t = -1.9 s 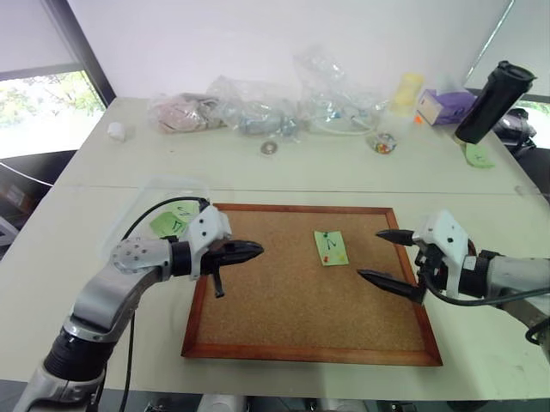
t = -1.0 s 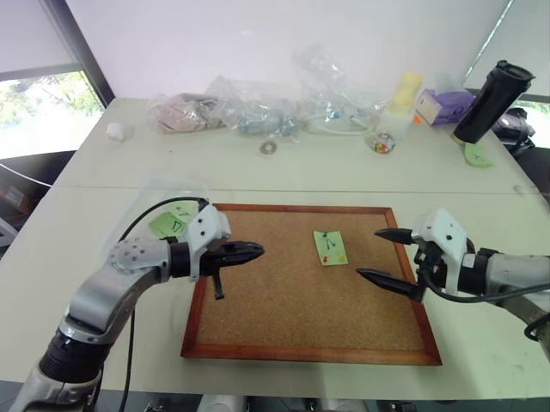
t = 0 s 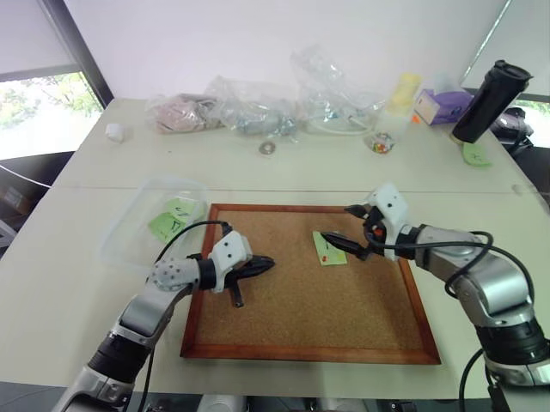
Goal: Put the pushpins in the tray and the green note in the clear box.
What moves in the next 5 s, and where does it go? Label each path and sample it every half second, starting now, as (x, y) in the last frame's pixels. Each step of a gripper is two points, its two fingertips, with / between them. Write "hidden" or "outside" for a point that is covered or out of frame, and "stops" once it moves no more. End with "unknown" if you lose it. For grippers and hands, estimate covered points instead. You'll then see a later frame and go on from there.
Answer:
right gripper: (344, 209)/(321, 234) (332, 219)/(318, 235) (320, 230)/(316, 235) (360, 231)/(357, 235) (430, 231)/(428, 234) (445, 231)/(436, 237) (446, 232)/(428, 241) (407, 237)/(390, 242) (361, 245)/(353, 250) (344, 248)/(341, 252) (393, 238)/(390, 241)

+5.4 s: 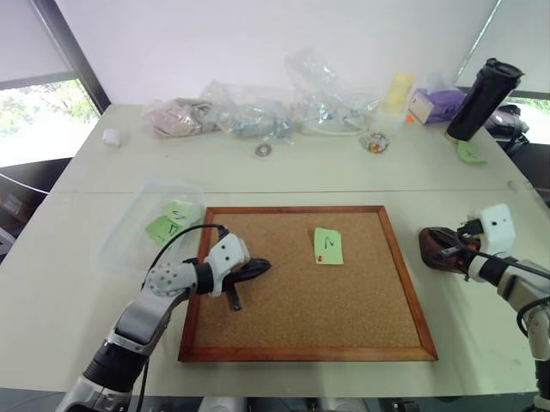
right gripper: (431, 229)/(429, 233) (422, 228)/(407, 238) (408, 224)/(380, 243) (355, 237)/(334, 260) (323, 249)/(312, 266) (319, 257)/(316, 261) (318, 250)/(315, 254) (356, 232)/(353, 234) (425, 232)/(423, 235) (446, 234)/(429, 248) (379, 233)/(363, 266)

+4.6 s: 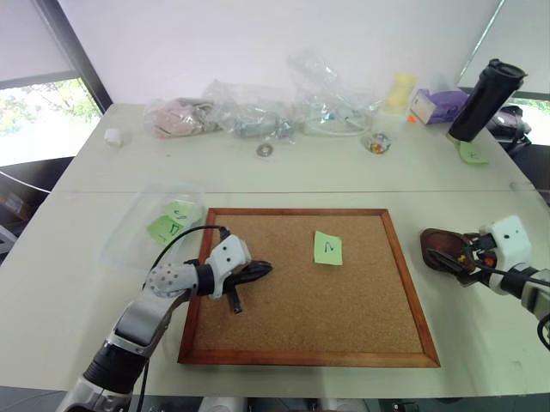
green paper note marked N: (327, 248) (327, 248) (327, 248) (327, 245) (326, 234) (322, 234) (318, 235) (314, 236) (311, 235) (291, 209) (247, 148)
left gripper: (272, 264)/(273, 268) (272, 264)/(273, 268) (272, 264)/(273, 268) (271, 264)/(272, 268) (272, 261)/(273, 264) (275, 242)/(277, 249) (293, 226)/(293, 252) (308, 214)/(308, 253) (313, 228)/(312, 242) (295, 211)/(294, 214) (247, 157)/(247, 161)
right gripper: (447, 234)/(427, 251) (362, 233)/(347, 270) (337, 239)/(327, 275) (329, 230)/(320, 263) (324, 241)/(320, 245) (318, 238)/(315, 242) (316, 239)/(313, 244) (312, 239)/(308, 245) (311, 236)/(308, 242) (317, 224)/(310, 235) (335, 200)/(320, 227)

